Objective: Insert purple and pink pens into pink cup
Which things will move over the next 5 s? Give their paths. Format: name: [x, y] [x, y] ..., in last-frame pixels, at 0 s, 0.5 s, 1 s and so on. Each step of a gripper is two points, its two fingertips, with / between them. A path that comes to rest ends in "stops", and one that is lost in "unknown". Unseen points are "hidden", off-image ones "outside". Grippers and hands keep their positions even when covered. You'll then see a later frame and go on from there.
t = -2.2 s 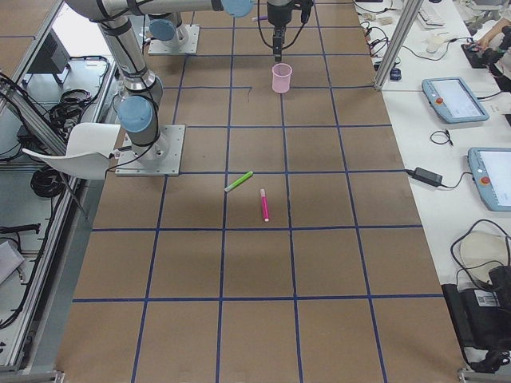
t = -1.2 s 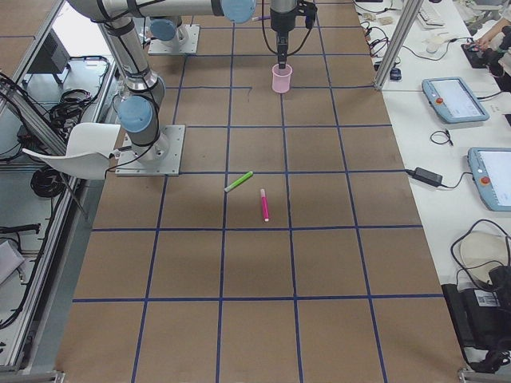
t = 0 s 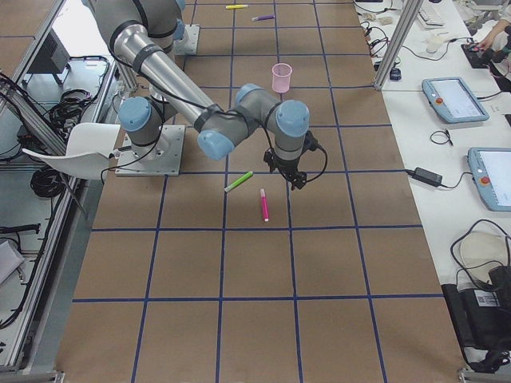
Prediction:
pink pen: [264, 205] [264, 205] [264, 205] [264, 205] hidden hidden hidden hidden hidden hidden [295, 114]
robot's left gripper: outside outside outside/[276, 3] [274, 4]/[277, 12] [273, 10]/[276, 18] [271, 16]/[273, 22] [271, 19]/[272, 21] [272, 17]/[272, 18] [279, 0]/[280, 2] outside outside
robot's right gripper: [274, 173]/[294, 189] [271, 193]/[294, 203] [261, 197]/[285, 196] [260, 206]/[281, 199] [262, 213]/[281, 207] [261, 215]/[277, 210] [263, 214]/[272, 212] [266, 214]/[270, 212] [271, 205]/[275, 205] [286, 166]/[291, 165] [291, 120]/[295, 120]

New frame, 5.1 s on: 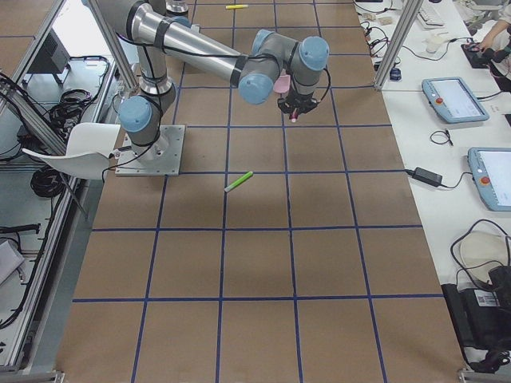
pink pen: [295, 114] [288, 92] [282, 70] [279, 64] [277, 64] [279, 67] [282, 73] [283, 77] stops
purple pen: hidden hidden hidden hidden hidden hidden hidden hidden hidden [301, 31] [297, 44]
robot's left gripper: outside outside outside outside outside outside outside/[291, 0] [295, 2]/[296, 4] [307, 8]/[308, 9] [311, 23]/[313, 24] [305, 39]/[307, 40]
robot's right gripper: [291, 115]/[295, 115] [287, 82]/[291, 83] [279, 68]/[282, 68] [278, 61]/[281, 61] [275, 65]/[279, 65] [277, 65]/[281, 65] [274, 64]/[285, 64] [278, 60]/[300, 62] [275, 65]/[296, 73] [269, 62]/[277, 77] [272, 55]/[272, 71]

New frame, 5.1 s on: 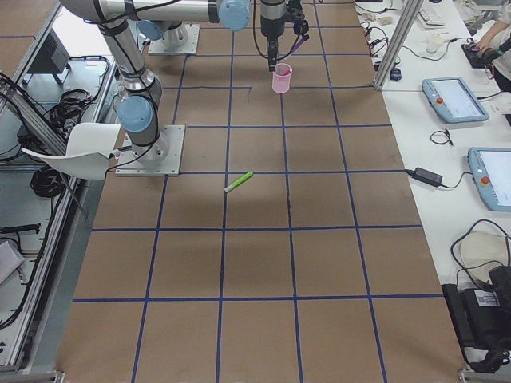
purple pen: [296, 46] [294, 53] [292, 59] [288, 63] [286, 70] [283, 77] stops
robot's left gripper: [305, 40]/[307, 41] [303, 45]/[305, 47] [301, 51]/[302, 52] [298, 54]/[299, 56] [297, 58]/[298, 60] [295, 56]/[300, 62] [296, 48]/[303, 56] [298, 32]/[303, 41] [287, 4]/[289, 14] outside outside

